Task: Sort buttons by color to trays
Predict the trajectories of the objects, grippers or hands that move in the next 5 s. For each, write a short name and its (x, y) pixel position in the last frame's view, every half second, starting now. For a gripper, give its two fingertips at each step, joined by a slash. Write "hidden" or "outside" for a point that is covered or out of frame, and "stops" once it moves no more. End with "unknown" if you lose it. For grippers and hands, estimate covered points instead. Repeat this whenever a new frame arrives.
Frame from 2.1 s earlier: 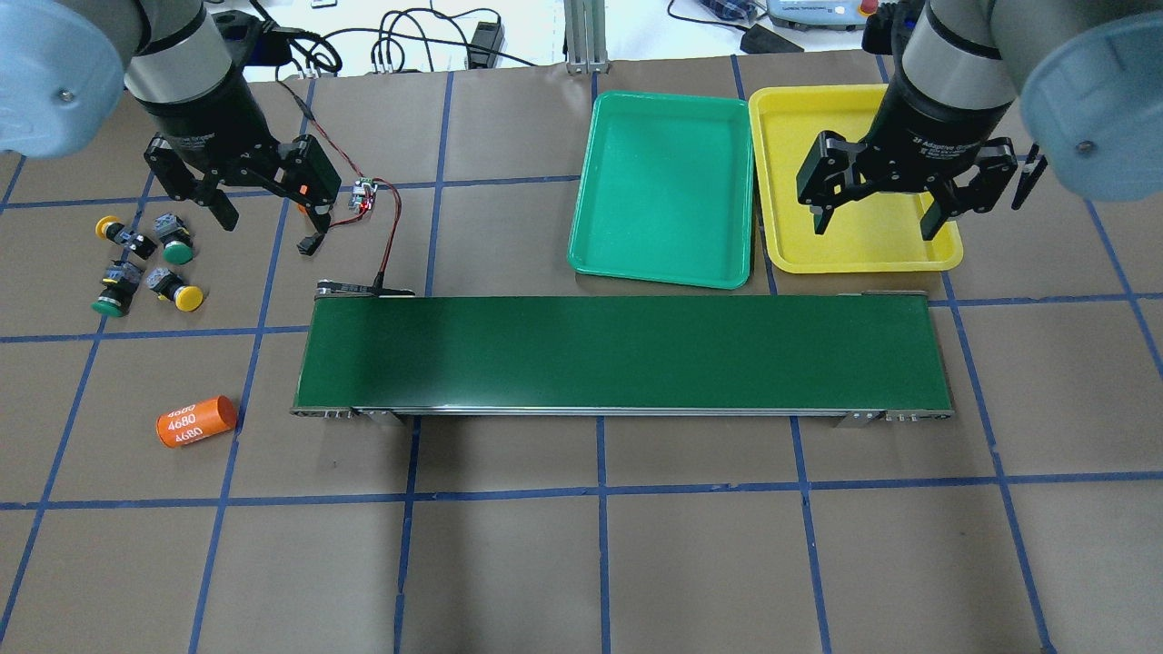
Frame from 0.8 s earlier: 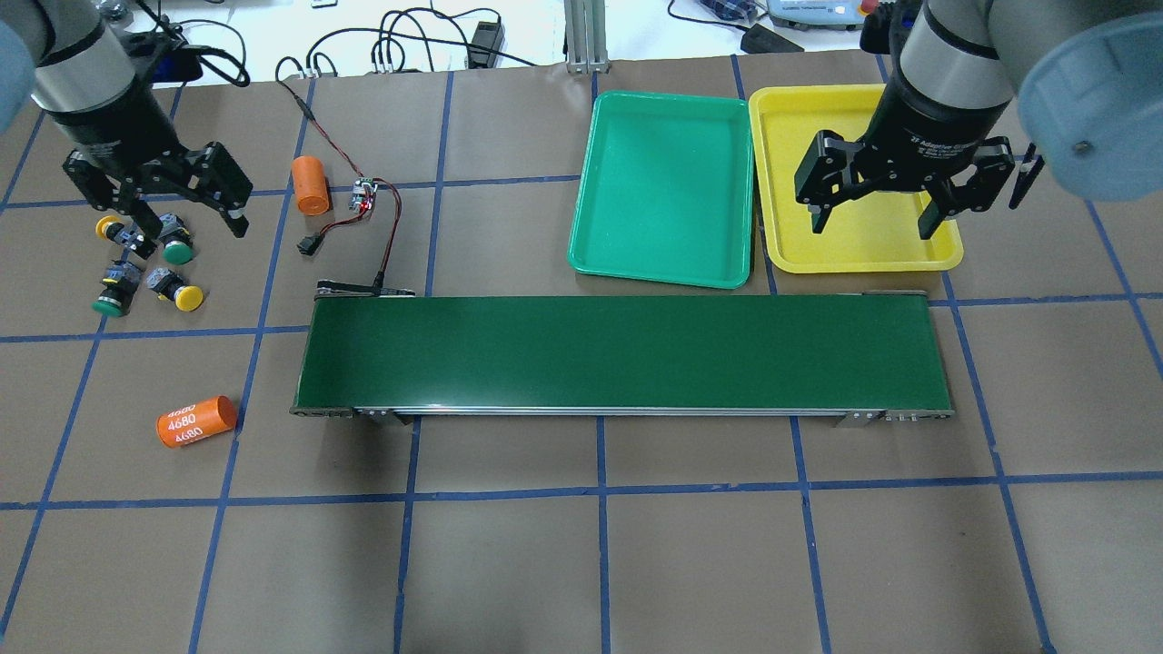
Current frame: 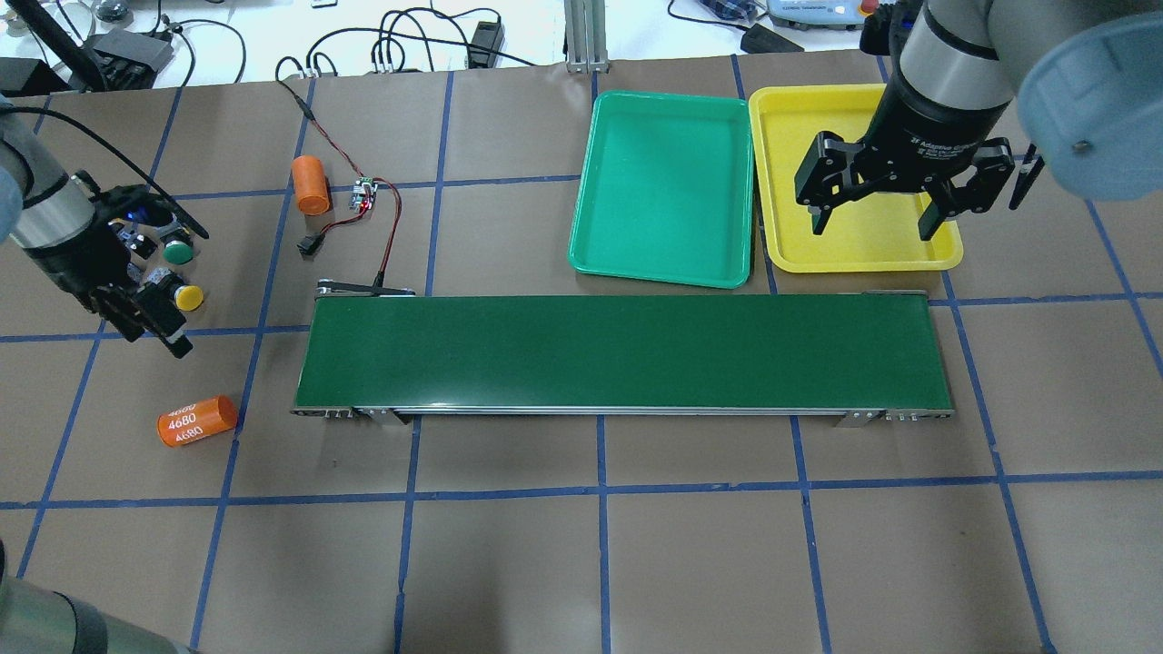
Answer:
orange cylinder marked 4680: (196, 421) (196, 421) (196, 421) (199, 411) (220, 374) (283, 365) (346, 356) (388, 350) (402, 350) (416, 349) (429, 351)
robot's left gripper: (142, 341)/(186, 356) (167, 381)/(192, 415) (190, 401)/(212, 437) (199, 402)/(215, 427) (222, 352)/(236, 376) (339, 316)/(347, 346) (359, 329)/(369, 365) (286, 314)/(329, 346) (240, 219)/(298, 205) (260, 182)/(313, 159) (280, 181)/(330, 163)

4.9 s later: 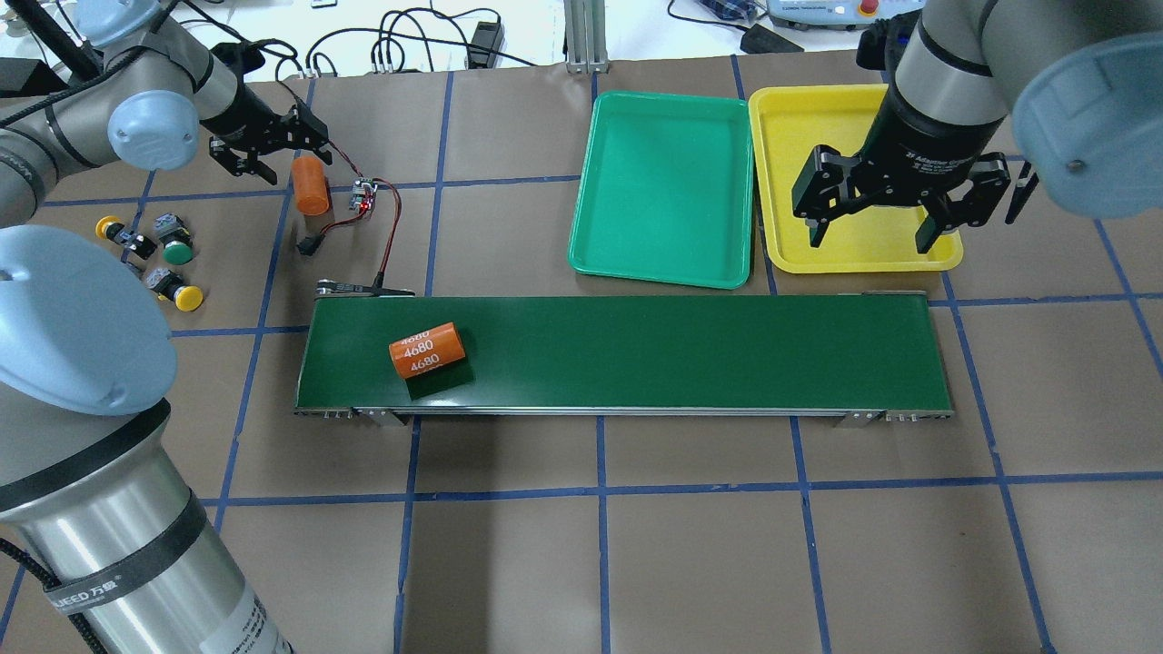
orange cylinder marked 4680: (427, 351) (439, 351) (452, 351) (467, 351) (478, 351) (492, 351) (505, 351) (518, 350) (531, 349) (545, 349) (558, 349)
plain orange cylinder: (311, 185) (311, 185) (309, 182) (286, 194) (289, 270) (308, 312) (333, 335) (353, 349) (367, 351) (382, 352) (396, 352)
robot's left gripper: (278, 179)/(328, 160) (288, 192)/(336, 177) (301, 187)/(328, 179) (281, 195)/(309, 196) (288, 271)/(308, 284) (320, 303)/(328, 328) (347, 329)/(349, 358) (360, 340)/(363, 368) (322, 298)/(343, 348) (183, 273)/(233, 288) (132, 237)/(193, 229)

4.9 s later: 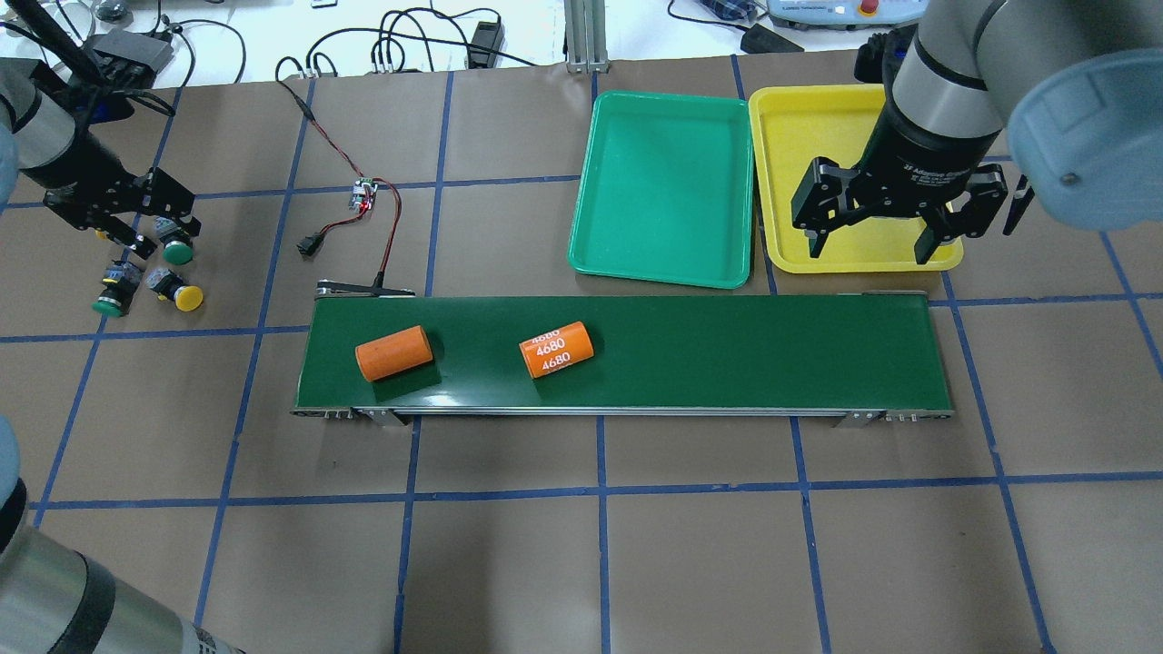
orange cylinder marked 4680: (556, 349) (569, 349) (583, 349) (596, 349) (609, 349) (622, 349) (637, 348) (650, 347) (663, 347) (677, 347) (690, 347)
plain orange cylinder: (394, 352) (406, 352) (419, 352) (432, 352) (446, 351) (458, 350) (472, 349) (484, 348) (497, 347) (511, 347) (525, 347)
yellow push button: (174, 289) (174, 289) (174, 289) (174, 286) (173, 283) (196, 285) (296, 306) (355, 341) (375, 356) (388, 356) (402, 356)
robot's left gripper: (139, 242)/(199, 233) (122, 261)/(181, 247) (140, 281)/(196, 262) (153, 290)/(200, 272) (158, 294)/(186, 283) (178, 283)/(208, 273) (287, 299)/(317, 299) (352, 323)/(382, 329) (322, 286)/(378, 296) (195, 207)/(255, 203) (165, 213)/(221, 200)

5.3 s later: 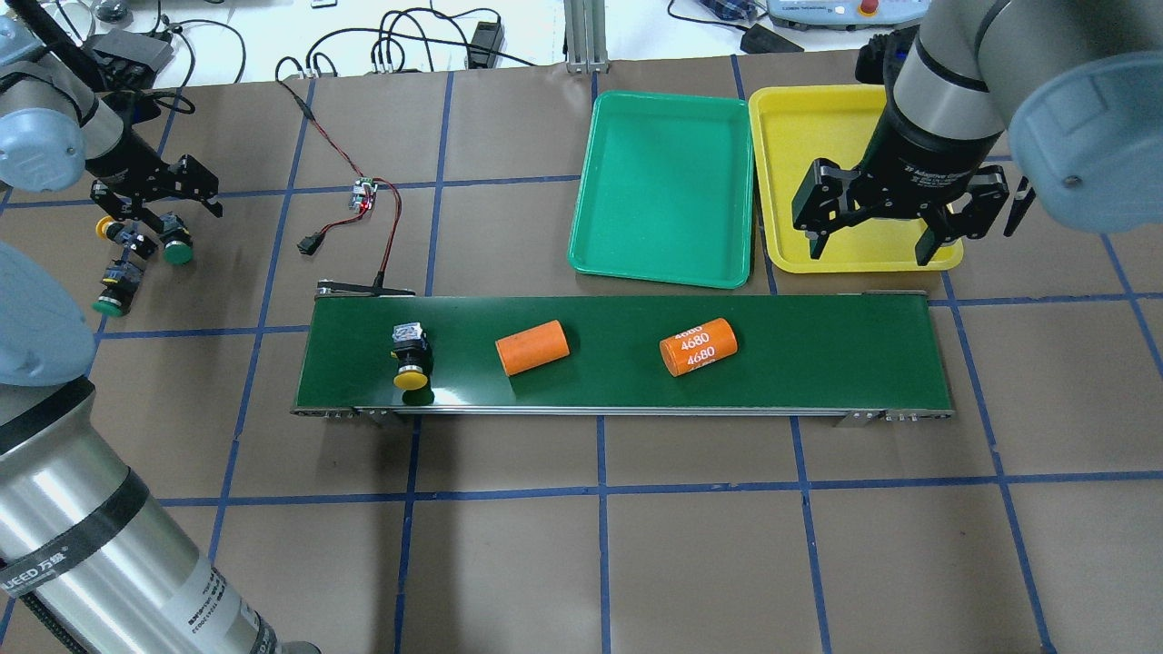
orange cylinder marked 4680: (698, 347) (713, 347) (728, 347) (742, 347) (754, 347) (771, 347) (785, 347) (802, 347) (817, 347) (831, 346) (846, 345)
plain orange cylinder: (532, 347) (547, 347) (562, 347) (575, 347) (586, 347) (602, 347) (616, 347) (633, 347) (648, 347) (660, 347) (675, 347)
yellow push button: (411, 356) (425, 356) (439, 356) (451, 356) (463, 356) (480, 356) (493, 356) (509, 356) (524, 356) (537, 356) (551, 356)
green push button: (174, 238) (177, 239) (180, 241) (181, 242) (180, 242) (181, 243) (206, 261) (298, 315) (366, 349) (386, 345) (401, 345)
robot's left gripper: (164, 230)/(218, 214) (162, 244)/(215, 227) (164, 250)/(217, 232) (163, 252)/(216, 233) (158, 255)/(209, 236) (175, 251)/(197, 244) (194, 265)/(215, 261) (294, 325)/(316, 324) (362, 360)/(384, 359) (342, 338)/(390, 335) (194, 279)/(259, 268)

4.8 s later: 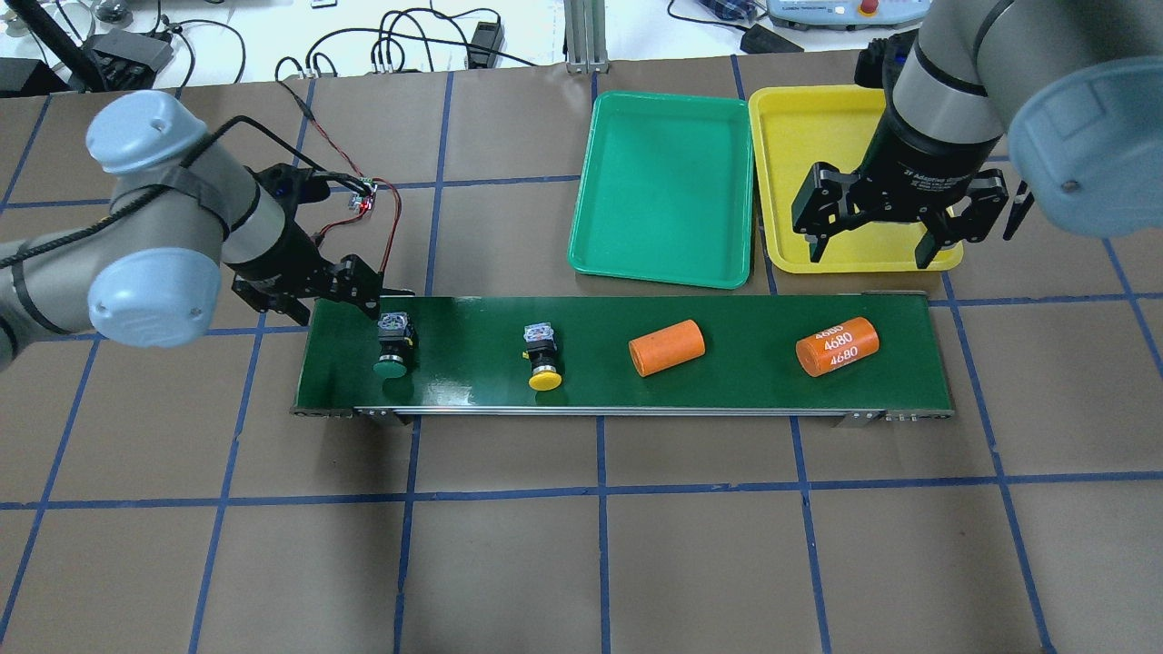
orange cylinder marked 4680: (838, 345) (858, 345) (872, 345) (885, 345) (904, 345) (919, 345) (936, 345) (968, 354) (1028, 350) (1026, 339) (1025, 331)
plain orange cylinder: (667, 347) (685, 347) (698, 345) (710, 343) (729, 343) (744, 343) (759, 343) (774, 343) (787, 343) (797, 343) (812, 340)
yellow push button: (543, 356) (562, 356) (574, 356) (587, 356) (606, 356) (621, 356) (636, 356) (649, 356) (664, 356) (673, 356) (690, 356)
green push button: (393, 345) (412, 345) (425, 345) (436, 345) (455, 345) (470, 345) (485, 345) (498, 345) (511, 345) (521, 345) (536, 345)
green push button: hidden (116, 289) (116, 289) (116, 289) (118, 285) (138, 268) (261, 303) (353, 342) (378, 352) (386, 352) (403, 352)
robot's left gripper: (268, 300)/(333, 290) (96, 249)/(158, 250) (84, 251)/(135, 259) (101, 283)/(142, 288) (115, 289)/(131, 291) (141, 269)/(159, 271) (258, 305)/(279, 304) (351, 347)/(374, 346) (357, 350)/(397, 349) (254, 260)/(322, 256) (130, 195)/(195, 184)
robot's right gripper: (818, 254)/(915, 260) (819, 254)/(915, 260) (819, 254)/(915, 260) (818, 254)/(914, 260) (818, 254)/(914, 260) (817, 254)/(913, 260) (817, 253)/(913, 259) (819, 254)/(915, 260) (808, 259)/(901, 265) (723, 262)/(804, 261) (680, 295)/(753, 295)

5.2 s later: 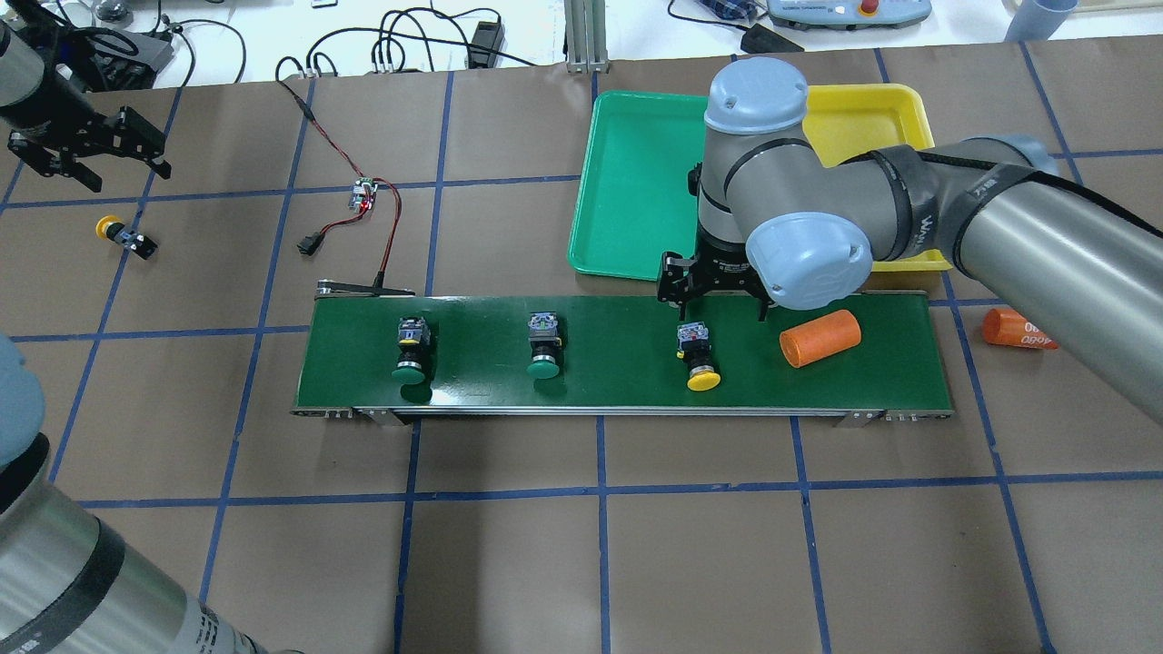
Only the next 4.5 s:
plain orange cylinder: (820, 338) (833, 338) (848, 338) (863, 338) (877, 338) (892, 338) (906, 336) (917, 336) (931, 336) (976, 345)
yellow push button: (698, 356) (713, 356) (725, 356) (729, 358) (756, 314) (823, 210) (880, 193) (897, 199) (899, 206) (887, 219)
green push button: (543, 345) (557, 345) (572, 345) (585, 345) (598, 345) (612, 345) (627, 345) (638, 345) (648, 345) (666, 345)
green push button: (411, 352) (426, 352) (439, 351) (452, 351) (464, 351) (477, 351) (492, 351) (503, 351) (515, 351) (532, 351)
yellow push button: (125, 236) (125, 236) (125, 236) (125, 236) (122, 238) (106, 248) (180, 275) (247, 302) (310, 328) (377, 345)
robot's left gripper: (101, 187)/(165, 175) (78, 193)/(138, 176) (90, 230)/(142, 199) (106, 247)/(152, 213) (131, 261)/(149, 247) (108, 268)/(130, 259) (182, 293)/(203, 290) (269, 326)/(292, 322) (334, 354)/(357, 350) (375, 360)/(402, 356)
robot's right gripper: (687, 313)/(758, 314) (684, 326)/(755, 328) (686, 344)/(751, 346) (705, 354)/(739, 355) (728, 310)/(761, 310) (801, 201)/(835, 203) (862, 185)/(894, 187) (877, 194)/(907, 197) (875, 201)/(914, 207) (864, 203)/(930, 211)

